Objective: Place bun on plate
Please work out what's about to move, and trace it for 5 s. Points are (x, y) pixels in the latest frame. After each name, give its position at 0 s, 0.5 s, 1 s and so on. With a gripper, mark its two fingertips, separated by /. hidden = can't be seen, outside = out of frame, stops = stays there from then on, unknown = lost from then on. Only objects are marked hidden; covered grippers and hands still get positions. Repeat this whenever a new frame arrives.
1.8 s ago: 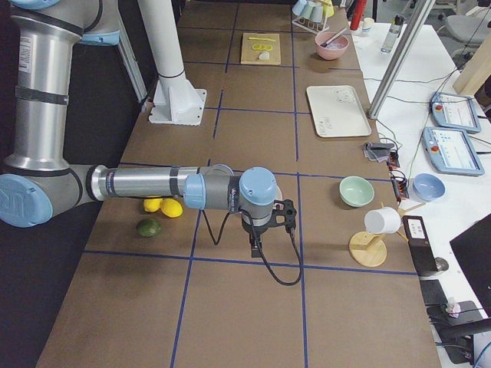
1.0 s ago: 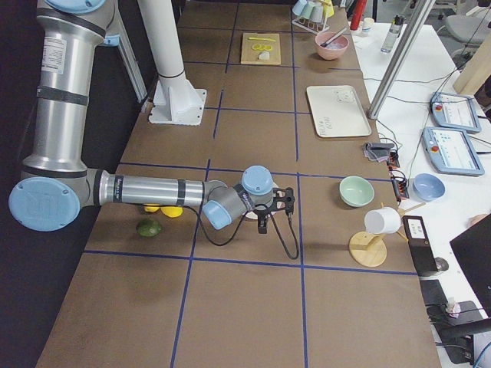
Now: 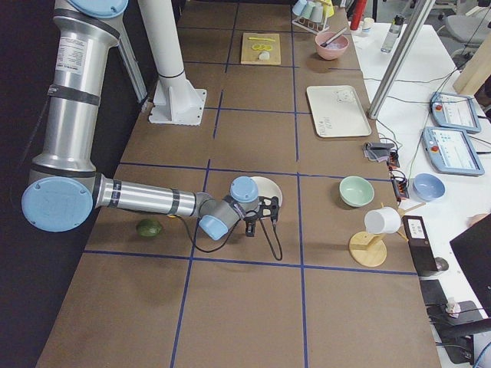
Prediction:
round cream plate: (259, 196) (259, 196) (268, 172) (277, 143) (285, 116) (275, 100) (271, 101) (267, 103) stops
robot's right gripper: (254, 214)/(252, 232) (256, 214)/(255, 226) (256, 217)/(256, 218) (272, 179)/(272, 180) (284, 132)/(284, 133) (272, 112)/(272, 113) (263, 114)/(263, 115) (266, 115)/(265, 120) (287, 114)/(285, 128) (311, 152)/(315, 170) (305, 216)/(315, 241)

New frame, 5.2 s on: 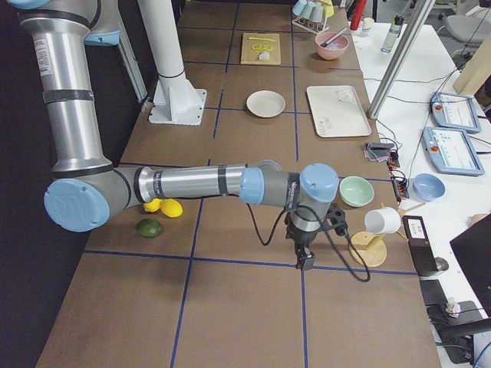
small white bun: (264, 55) (264, 55) (264, 55) (264, 55) (264, 55) (264, 55) (264, 60) (264, 73) (264, 86) (264, 94) (263, 103)
robot's left gripper: outside outside/(274, 5) (270, 28)/(267, 35) (269, 45)/(267, 53) (270, 50)/(267, 58) (268, 54)/(267, 59) (267, 56)/(267, 56) (268, 54)/(268, 55) (267, 82)/(267, 83) (268, 106)/(268, 106) (267, 105)/(267, 110)
robot's right gripper: (287, 242)/(297, 269) (275, 253)/(280, 282) (276, 249)/(280, 278) (276, 246)/(281, 275) (277, 243)/(282, 272) stops

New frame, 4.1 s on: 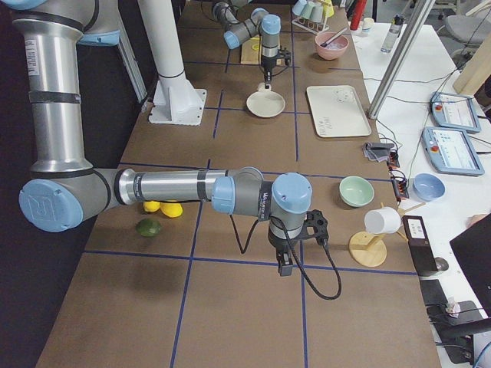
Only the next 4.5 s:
small white bun: (264, 87) (264, 96) (263, 103) stops
robot's left gripper: (268, 87)/(268, 88) (268, 106)/(268, 107) (267, 104)/(268, 110) (269, 98)/(269, 109) (274, 73)/(272, 83) (283, 32)/(279, 40) outside/(279, 3) outside stops

